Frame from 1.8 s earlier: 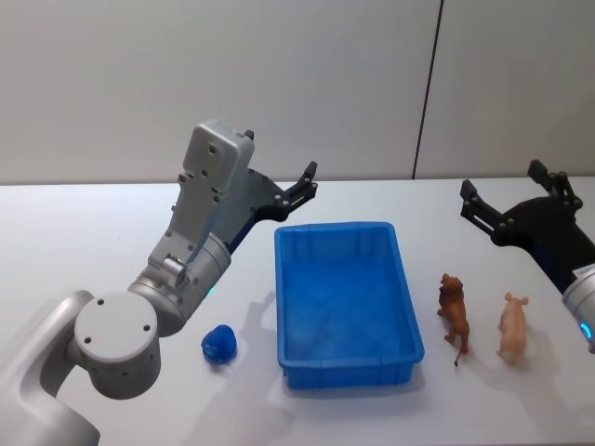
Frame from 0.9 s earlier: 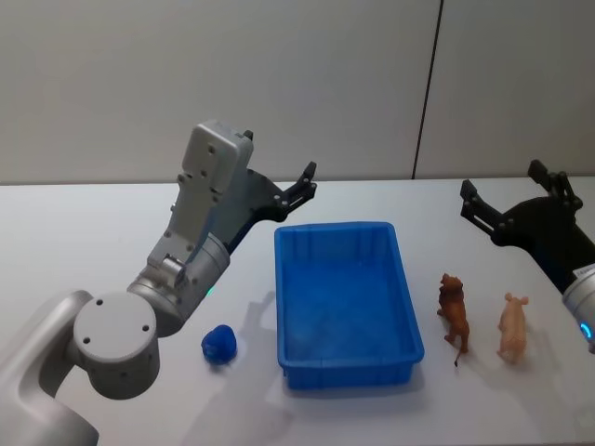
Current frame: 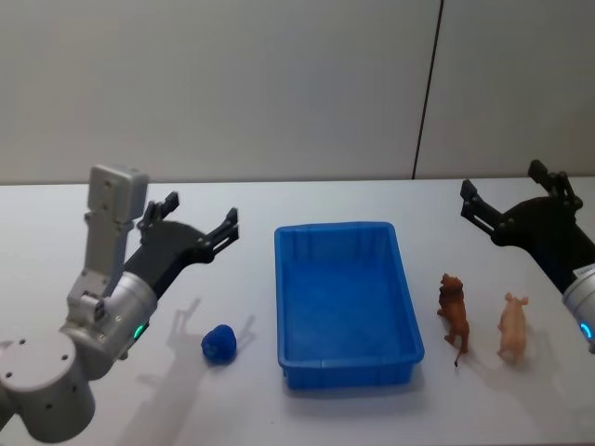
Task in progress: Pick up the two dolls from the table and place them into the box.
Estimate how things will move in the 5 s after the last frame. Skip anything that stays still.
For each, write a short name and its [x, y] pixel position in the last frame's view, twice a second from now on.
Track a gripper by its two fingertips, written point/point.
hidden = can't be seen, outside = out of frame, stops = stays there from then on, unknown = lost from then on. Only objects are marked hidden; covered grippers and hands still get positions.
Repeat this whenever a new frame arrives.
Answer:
blue round toy: [219, 345] [219, 345] [219, 345] [219, 345] [219, 345] [219, 345] [219, 344] [219, 328] [232, 291] [271, 255] [312, 291]
robot's left gripper: [170, 200]/[226, 216] [160, 240]/[212, 249] [168, 259]/[217, 273] [177, 281]/[224, 299] [184, 305]/[230, 324] [190, 321]/[234, 340] [201, 333]/[226, 344] [203, 325]/[217, 332] [217, 282]/[228, 288] [257, 243]/[265, 248] [310, 233]/[322, 244]

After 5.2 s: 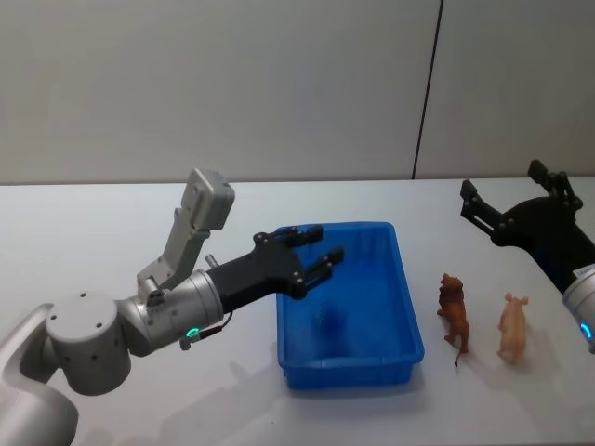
robot's left gripper: [319, 232]/[338, 250] [302, 225]/[338, 259] [252, 210]/[297, 244] [201, 196]/[251, 227] [181, 191]/[233, 220] [175, 190]/[228, 219] stops
robot's right gripper: [469, 188]/[532, 169] [469, 188]/[532, 169] [469, 188]/[532, 169] [474, 187]/[538, 168] [510, 202]/[576, 190] [534, 249]/outside [522, 292]/[583, 290] [504, 312]/[563, 310] [496, 322]/[555, 320] [492, 324]/[549, 324] [488, 328]/[542, 327]

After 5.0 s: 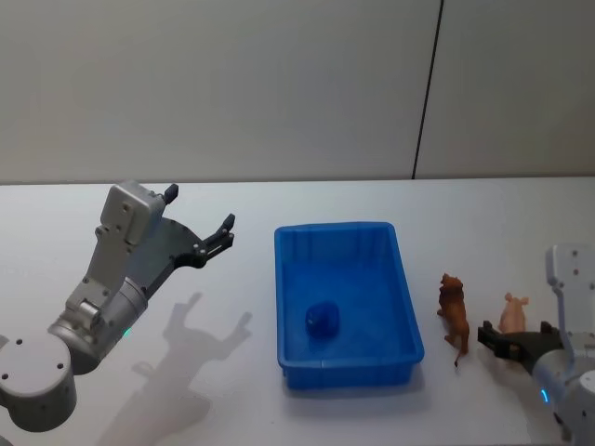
pink toy pig: [512, 328] [513, 327] [522, 309] [522, 257] [483, 217] [427, 204] [355, 295] [337, 281] stops
robot's right gripper: [488, 328]/[542, 327] [497, 332]/[528, 332] [511, 313]/[532, 313] [509, 263]/[531, 262] [466, 225]/[488, 221] [408, 213]/[428, 206] [340, 225]/[371, 208] [317, 238]/[363, 209] [357, 238]/[407, 214] [417, 256]/[472, 238] [461, 294]/[518, 282]

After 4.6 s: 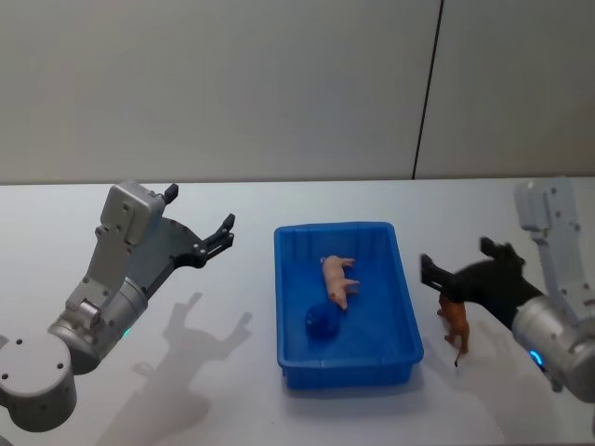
brown toy lion: [454, 313] [454, 313] [454, 313] [453, 313] [452, 312] [451, 304] [434, 290] [391, 284] [357, 279] [356, 276] [355, 273]
robot's right gripper: [428, 263]/[484, 246] [463, 301]/[520, 289] [456, 314]/[512, 304] [442, 321]/[495, 310] [435, 324]/[474, 316] [444, 319]/[461, 315] [441, 281]/[458, 276] [409, 238]/[427, 231] [350, 230]/[386, 210] [356, 226]/[407, 199] [399, 214]/[456, 190]

